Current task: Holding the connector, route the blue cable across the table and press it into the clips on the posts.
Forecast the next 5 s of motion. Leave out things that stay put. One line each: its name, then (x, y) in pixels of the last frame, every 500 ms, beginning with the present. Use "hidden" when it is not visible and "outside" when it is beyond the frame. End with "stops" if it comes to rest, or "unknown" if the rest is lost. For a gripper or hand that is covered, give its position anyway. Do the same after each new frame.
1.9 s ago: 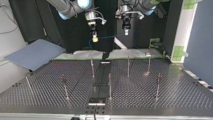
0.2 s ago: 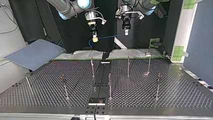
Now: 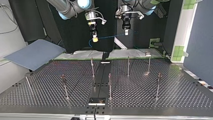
blue cable: (113, 36) (113, 36) (114, 35) (115, 32) (116, 35) (121, 38) (128, 42) (133, 46) (136, 50) (140, 54) (143, 58)
robot's left gripper: (126, 34) (126, 34) (127, 33) (128, 32) (130, 33) (141, 35) (152, 42) (153, 48) (159, 52) (160, 57) (168, 64)
robot's right gripper: (96, 40) (96, 40) (97, 39) (96, 34) (99, 35) (104, 42) (110, 48) (115, 50) (119, 53) (122, 58) (126, 61)

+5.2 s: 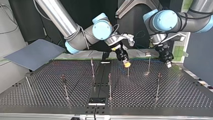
blue cable: (144, 60) (148, 65) (149, 69) (150, 76) (150, 82) (151, 77) (153, 73) (151, 72) (151, 75) stops
robot's left gripper: (169, 66) (173, 76) (173, 77) (175, 81) (174, 79) (176, 74) (176, 70) (172, 73) (174, 84) (175, 84) (175, 81)
robot's right gripper: (127, 62) (132, 65) (133, 71) (136, 80) (139, 88) (137, 80) (139, 77) (138, 75) (135, 77) (132, 79) (135, 79)

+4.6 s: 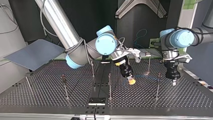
blue cable: (149, 77) (149, 75) (150, 73) (149, 73) (147, 75) (145, 75) (142, 78) (143, 78) (142, 79) stops
robot's left gripper: (174, 84) (176, 80) (170, 74) (169, 79) (173, 86) (170, 86) (167, 83) (168, 82) (173, 78) (172, 73) (166, 68)
robot's right gripper: (132, 79) (135, 79) (136, 77) (134, 77) (131, 79) (129, 80) (127, 80) (127, 80) (125, 82) stops

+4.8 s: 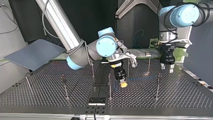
blue cable: (140, 79) (140, 79) (140, 79) (140, 79) (140, 79) (140, 79) (140, 79) (140, 78) (140, 71) (139, 62) (139, 56)
robot's left gripper: (167, 70) (159, 65) (156, 68) (153, 76) (149, 79) (145, 84) (146, 84) (147, 82) (148, 73) (143, 63) (140, 53)
robot's right gripper: (124, 82) (124, 82) (124, 82) (124, 82) (124, 82) (124, 82) (124, 81) (125, 81) (124, 76) (122, 69) (120, 63)

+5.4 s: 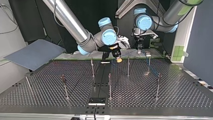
blue cable: (138, 54) (137, 56) (136, 58) (134, 61) (133, 63) (132, 63) (132, 63) (132, 60) (132, 59) stops
robot's left gripper: (139, 53) (138, 57) (137, 60) (136, 64) (137, 68) (137, 70) (139, 67) (138, 62) (133, 52) (127, 50) (121, 55)
robot's right gripper: (119, 58) (117, 58) (115, 59) (112, 60) (110, 64) (107, 66) (107, 66) (106, 66) (106, 66) (106, 66) (104, 65)

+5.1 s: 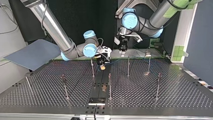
blue cable: (131, 58) (131, 59) (131, 59) (131, 59) (131, 59) (131, 59) (131, 59) (130, 60) (130, 60) (128, 60) (127, 61)
robot's left gripper: (121, 54) (117, 57) (117, 60) (116, 65) (118, 68) (121, 70) (121, 70) (121, 68) (122, 67) (120, 68) (119, 69)
robot's right gripper: (104, 66) (104, 66) (104, 66) (103, 66) (103, 66) (103, 66) (103, 66) (103, 67) (101, 70) (98, 69) (95, 71)

